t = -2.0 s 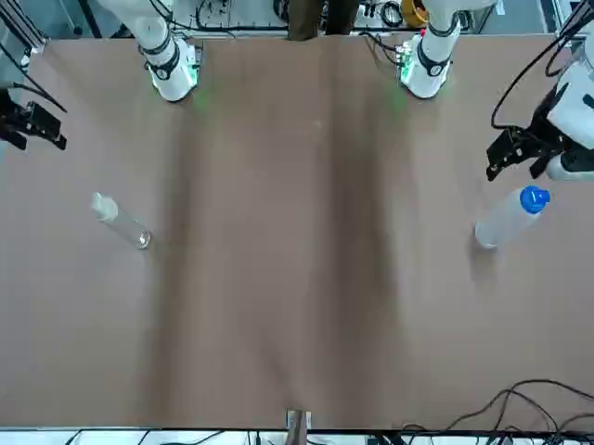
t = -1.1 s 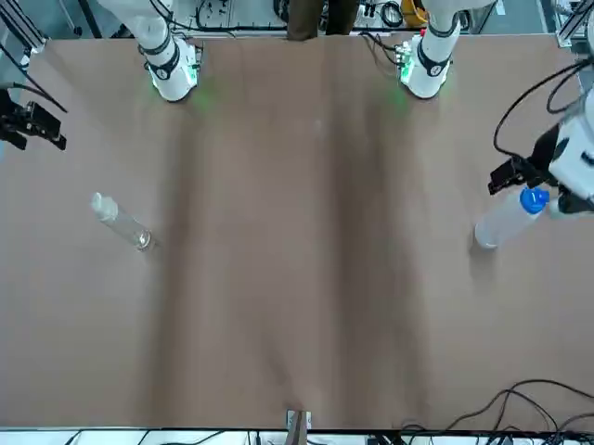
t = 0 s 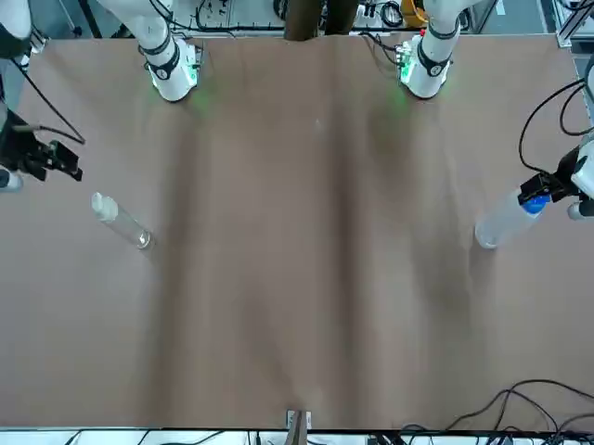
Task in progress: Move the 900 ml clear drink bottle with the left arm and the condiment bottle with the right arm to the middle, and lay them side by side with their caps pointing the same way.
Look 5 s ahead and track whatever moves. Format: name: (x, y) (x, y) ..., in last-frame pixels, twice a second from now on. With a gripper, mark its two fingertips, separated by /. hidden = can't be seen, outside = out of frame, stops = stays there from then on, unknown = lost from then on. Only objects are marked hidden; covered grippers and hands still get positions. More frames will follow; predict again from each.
clear bottle with white cap: (121, 221) (121, 221) (121, 221) (121, 221) (122, 221) (123, 222) (164, 222) (204, 222) (240, 235) (263, 234) (284, 221)
translucent bottle with blue cap: (510, 218) (510, 218) (510, 218) (510, 218) (511, 217) (505, 222) (454, 221) (403, 221) (372, 227) (369, 239) (368, 246)
left gripper: (80, 180)/(44, 179) (98, 195)/(67, 194) (110, 201)/(80, 199) (116, 207)/(89, 205) (112, 208)/(93, 205) (111, 208)/(93, 205) (154, 208)/(142, 203) (197, 209)/(190, 200) (238, 228)/(231, 216) (261, 231)/(256, 218) (284, 215)/(279, 200)
right gripper: (521, 203)/(553, 200) (526, 204)/(559, 201) (521, 206)/(551, 204) (518, 205)/(548, 203) (520, 207)/(546, 202) (514, 211)/(538, 206) (465, 204)/(481, 215) (415, 197)/(425, 224) (384, 202)/(389, 237) (377, 216)/(383, 251) (377, 222)/(383, 258)

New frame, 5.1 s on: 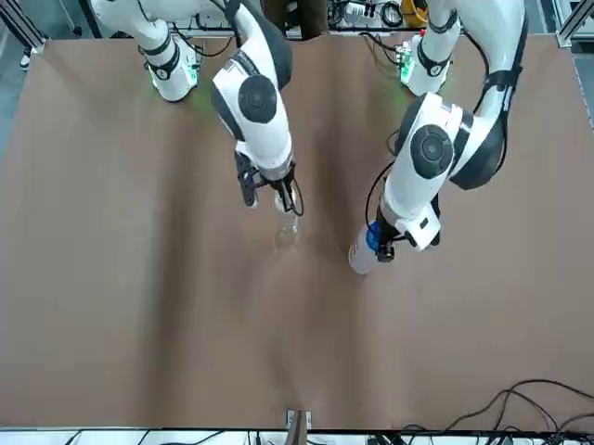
clear bottle with white cap: (288, 218) (285, 233) (281, 236) stops
translucent bottle with blue cap: (368, 248) (360, 244) (358, 244) stops
left gripper: (289, 210)/(283, 196) (285, 222)/(281, 208) (281, 229)/(279, 212) (280, 238)/(278, 217) (283, 242)/(275, 219) (290, 229)/(270, 213) (294, 212)/(265, 208) (287, 208)/(260, 219) (282, 206)/(260, 228) (278, 208)/(271, 233) (278, 211)/(277, 238)
right gripper: (377, 222)/(383, 260) (370, 221)/(375, 257) (366, 221)/(371, 263) (369, 216)/(371, 261) (371, 215)/(380, 248) (362, 221)/(391, 236) (362, 213)/(390, 231) (354, 214)/(380, 235) (348, 215)/(373, 237) (346, 218)/(371, 239) (343, 217)/(369, 239)

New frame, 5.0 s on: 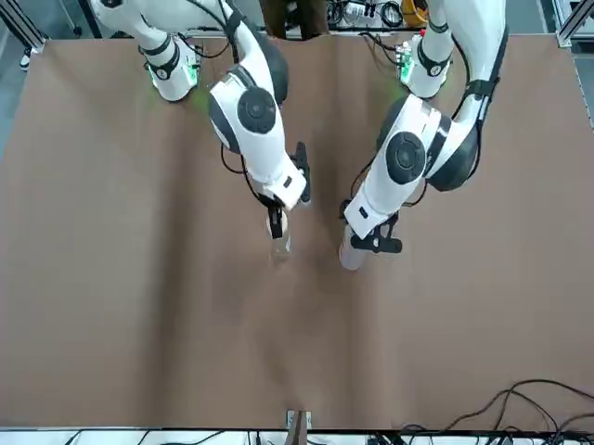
clear bottle with white cap: (279, 238) (279, 238) (279, 238) (278, 236) (278, 232) (281, 233) (286, 237) (288, 240) (289, 242) stops
translucent bottle with blue cap: (355, 242) (355, 242) (355, 242) (355, 242) (363, 245) (365, 248) (361, 250) stops
left gripper: (278, 211)/(277, 238) (278, 214)/(279, 239) (278, 216)/(279, 237) (276, 214)/(278, 232) (280, 211)/(268, 223) (285, 211)/(267, 220) (292, 214)/(272, 220) (295, 218)/(275, 224) (297, 224)/(277, 230) (299, 230)/(278, 235) (301, 228)/(276, 235)
right gripper: (343, 217)/(369, 239) (343, 218)/(369, 239) (345, 220)/(368, 237) (347, 221)/(369, 237) (354, 229)/(379, 244) (359, 230)/(379, 251) (363, 226)/(371, 257) (365, 225)/(370, 261) (367, 225)/(374, 264) (368, 225)/(377, 266) (374, 224)/(383, 272)

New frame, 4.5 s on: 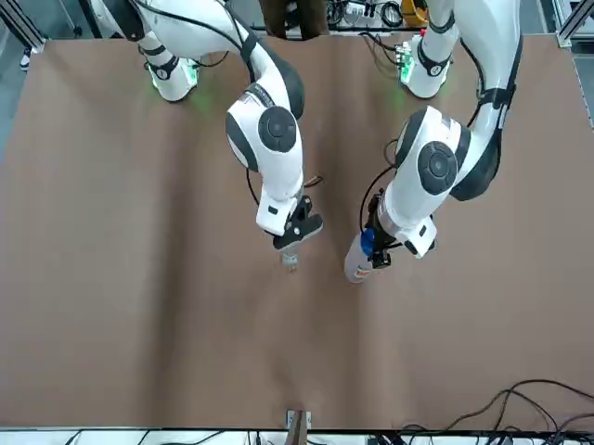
left gripper: (299, 230)/(278, 235) (301, 228)/(276, 235) (303, 227)/(274, 235) (303, 227)/(274, 235) (300, 228)/(264, 238) (218, 227)/(174, 233) (160, 196)/(116, 198) (108, 157)/(66, 157) (85, 143)/(44, 141) (82, 145)/(41, 143) (79, 147)/(37, 145)
right gripper: (368, 225)/(377, 266) (374, 224)/(383, 272) (381, 222)/(396, 260) (390, 219)/(420, 221) (410, 215)/(450, 211) (461, 193)/(502, 186) (480, 185)/(521, 179) (490, 181)/(531, 176) (494, 180)/(536, 176) stops

